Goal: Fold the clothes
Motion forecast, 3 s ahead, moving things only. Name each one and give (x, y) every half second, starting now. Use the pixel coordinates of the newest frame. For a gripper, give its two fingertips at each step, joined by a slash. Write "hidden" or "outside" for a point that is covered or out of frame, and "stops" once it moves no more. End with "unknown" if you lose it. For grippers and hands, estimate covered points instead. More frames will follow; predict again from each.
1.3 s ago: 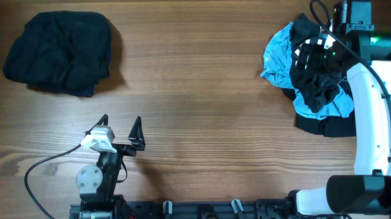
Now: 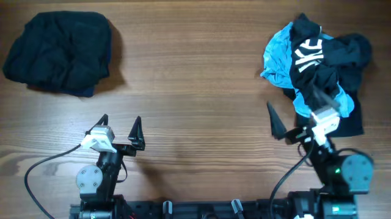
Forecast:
robot's right gripper: (269, 103)/(306, 85) (265, 117)/(297, 106) (269, 116)/(302, 108) stops

